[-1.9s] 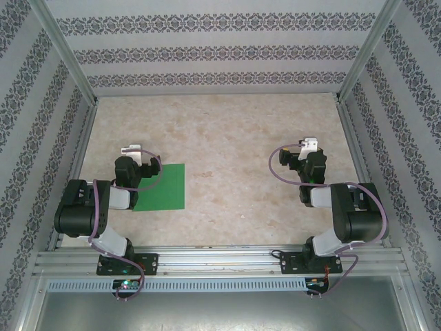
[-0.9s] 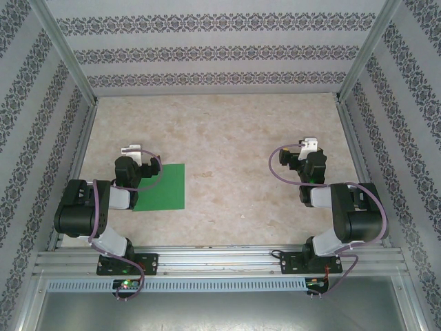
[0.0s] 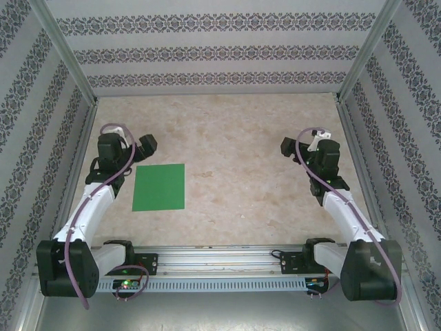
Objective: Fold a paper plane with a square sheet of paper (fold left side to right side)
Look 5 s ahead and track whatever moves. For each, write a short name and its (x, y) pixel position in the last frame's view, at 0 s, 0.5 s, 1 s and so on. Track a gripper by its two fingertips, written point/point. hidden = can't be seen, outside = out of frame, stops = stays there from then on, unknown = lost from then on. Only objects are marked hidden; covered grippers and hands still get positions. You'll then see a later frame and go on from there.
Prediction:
green square paper: (159, 187) (159, 187) (170, 184) (198, 178) (220, 174) stops
robot's left gripper: (131, 148)/(151, 139) (158, 177)/(169, 170) (168, 188)/(176, 183) (202, 181)/(209, 177) (224, 177)/(230, 172) (222, 171)/(230, 166) (201, 179)/(207, 176) (202, 183)/(207, 181) stops
robot's right gripper: (287, 139)/(309, 146) (278, 150)/(295, 161) (278, 151)/(294, 162) (279, 150)/(296, 161) (278, 153)/(297, 163) (263, 154)/(284, 159) (230, 156)/(252, 154) (224, 161)/(246, 158) (223, 165)/(244, 161) (220, 168)/(238, 165) (219, 170)/(231, 168)

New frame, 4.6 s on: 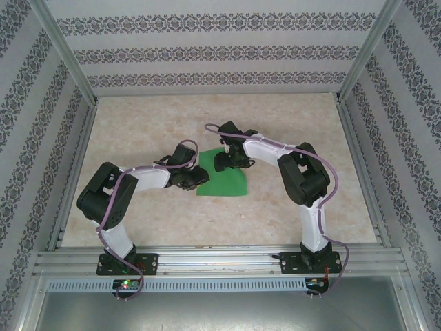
green square paper: (221, 172) (218, 174) (224, 169) (233, 159) (233, 156) (228, 159) (224, 163) (222, 172) (220, 181) (221, 184) (224, 183)
robot's left gripper: (203, 183)/(208, 181) (205, 183)/(209, 180) (189, 166)/(200, 160) (186, 155)/(197, 153) (205, 151)/(211, 154) (213, 154)/(215, 155) (211, 159)/(211, 159) (203, 186)/(203, 186) (202, 184)/(202, 184) (202, 183)/(207, 180) (213, 177)/(222, 173)
robot's right gripper: (220, 168)/(237, 165) (218, 171)/(228, 170) (223, 167)/(228, 167) (232, 153)/(235, 153) (230, 154)/(231, 153) (227, 155)/(229, 154) (235, 151)/(242, 151) (244, 163)/(249, 165) (241, 180)/(241, 180) (241, 183)/(241, 183) (241, 183)/(241, 183)

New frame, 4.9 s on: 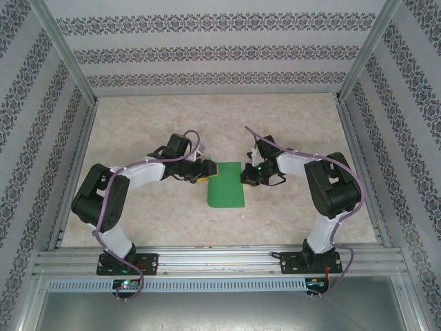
robot's left gripper: (209, 178)/(218, 174) (222, 179)/(229, 176) (226, 177)/(227, 177) (225, 177)/(226, 176) (226, 177)/(226, 177) (225, 177)/(226, 177) (215, 174)/(224, 172) (215, 180)/(224, 178) (218, 182)/(224, 181) stops
robot's right gripper: (241, 183)/(241, 183) (241, 183)/(241, 183) (240, 182)/(240, 182) (243, 175)/(250, 178) (230, 177)/(237, 181) (231, 179)/(231, 179) (234, 179)/(234, 179) (235, 182)/(235, 182) (235, 182)/(237, 183) (248, 170)/(256, 173) (252, 172)/(261, 174)

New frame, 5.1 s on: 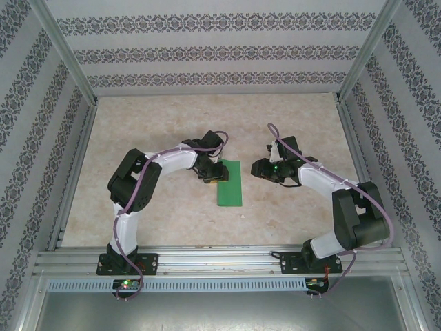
robot's left gripper: (218, 183)/(226, 182) (218, 183)/(226, 182) (218, 183)/(226, 182) (218, 183)/(226, 182) (218, 183)/(226, 182) (218, 183)/(226, 182) (218, 183)/(226, 182) (218, 183)/(226, 182) (218, 183)/(226, 182) (217, 183)/(226, 181) (210, 176)/(222, 175)
robot's right gripper: (252, 172)/(261, 174) (252, 172)/(260, 175) (238, 181)/(241, 182) (237, 181)/(240, 182) (240, 178)/(243, 179) (241, 179)/(243, 180) (241, 180)/(243, 180) (238, 181)/(239, 181) (236, 184)/(236, 184) stops

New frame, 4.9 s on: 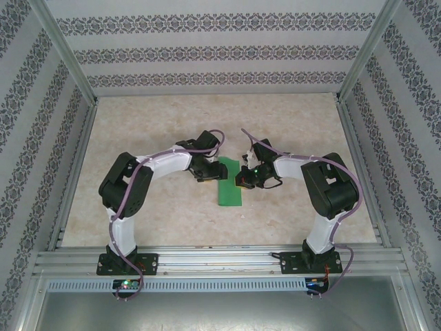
robot's left gripper: (211, 180)/(224, 179) (223, 178)/(227, 177) (225, 185)/(228, 185) (223, 186)/(225, 186) (219, 186)/(221, 186) (209, 182)/(211, 181) (224, 182)/(226, 182) (223, 186)/(224, 186) stops
robot's right gripper: (236, 186)/(236, 186) (236, 186)/(236, 186) (236, 186)/(236, 186) (236, 186)/(236, 186) (236, 186)/(236, 186) (236, 186)/(236, 186) (236, 186)/(236, 186) (236, 186)/(236, 186) (236, 186)/(236, 186) (233, 179)/(233, 179) (227, 177)/(227, 177)

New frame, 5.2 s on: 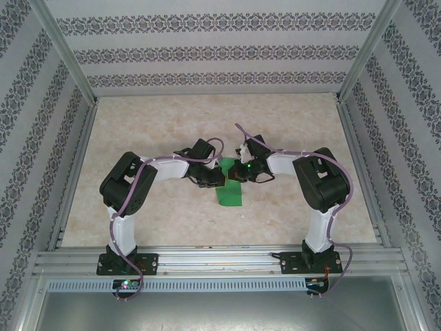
robot's left gripper: (222, 186)/(224, 186) (220, 189)/(222, 189) (213, 199)/(215, 199) (219, 183)/(220, 183) (221, 194)/(223, 193) (220, 200)/(221, 200) (218, 206)/(220, 206) (214, 200)/(216, 200) (223, 187)/(225, 186) (224, 192)/(225, 192) (224, 192)/(225, 192)
robot's right gripper: (228, 179)/(228, 179) (229, 178)/(229, 178) (229, 179)/(229, 179) (229, 179)/(229, 179) (229, 179)/(229, 179) (229, 179)/(229, 179) (229, 179)/(229, 180) (229, 179)/(229, 180) (229, 180)/(229, 180) (229, 179)/(229, 179) (235, 173)/(235, 173)

